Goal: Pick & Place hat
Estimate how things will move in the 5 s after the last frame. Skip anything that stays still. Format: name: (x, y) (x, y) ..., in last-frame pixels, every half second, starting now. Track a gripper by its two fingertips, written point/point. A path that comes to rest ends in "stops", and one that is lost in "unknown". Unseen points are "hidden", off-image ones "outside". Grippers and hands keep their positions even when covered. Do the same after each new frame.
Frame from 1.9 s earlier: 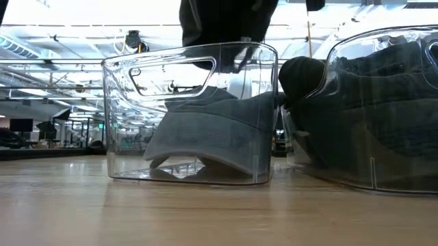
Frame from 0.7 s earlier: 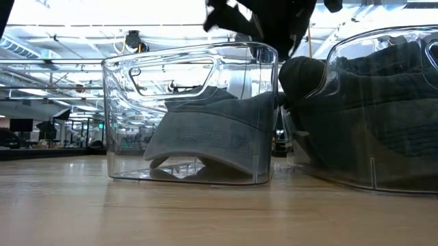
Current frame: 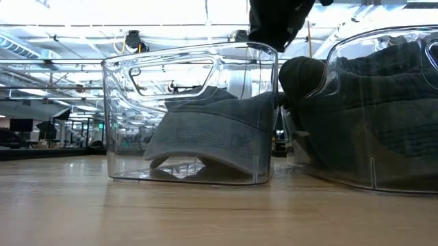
dark gray baseball cap: (281, 7) (243, 0) hidden hidden hidden hidden hidden hidden hidden hidden (219, 0)
left gripper: outside outside (222, 10)/(227, 1) (210, 22)/(225, 1) (220, 21)/(238, 2) outside outside outside outside outside outside

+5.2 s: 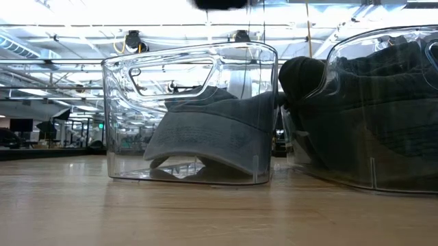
dark gray baseball cap: (219, 0) (207, 29) (194, 23) (184, 42) (191, 74) (203, 81) (207, 94) (206, 103) (206, 103) (210, 107) (214, 110)
left gripper: outside outside outside outside (189, 5)/(199, 1) (224, 8)/(232, 5) (236, 29)/(249, 17) (240, 27)/(249, 17) (185, 14)/(188, 8) (193, 41)/(202, 32) (201, 68)/(216, 55)

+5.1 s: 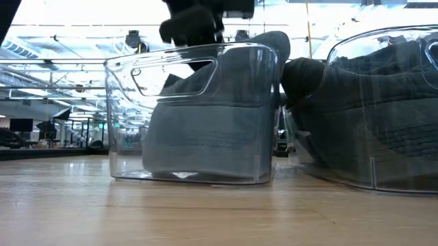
left gripper: (203, 74)/(219, 60) (214, 35)/(222, 27) (201, 15)/(204, 5) (151, 21)/(156, 2) (119, 21)/(125, 2) (117, 12)/(118, 7) (109, 21)/(109, 17) (107, 28)/(107, 25) (108, 33)/(108, 30) (104, 56)/(104, 54) (108, 67)/(108, 63)
right gripper: outside outside outside outside (365, 8)/(366, 6) (342, 23)/(343, 20) (342, 31)/(343, 28) (346, 55)/(347, 52) (341, 57)/(342, 54) (344, 55)/(345, 52) (354, 61)/(354, 58)

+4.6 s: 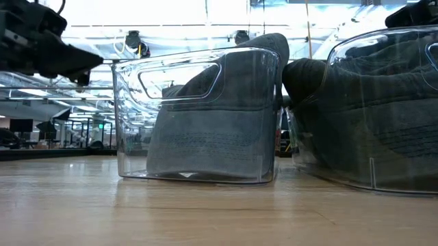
right gripper: (345, 55)/(346, 51) (355, 61)/(355, 58) stops

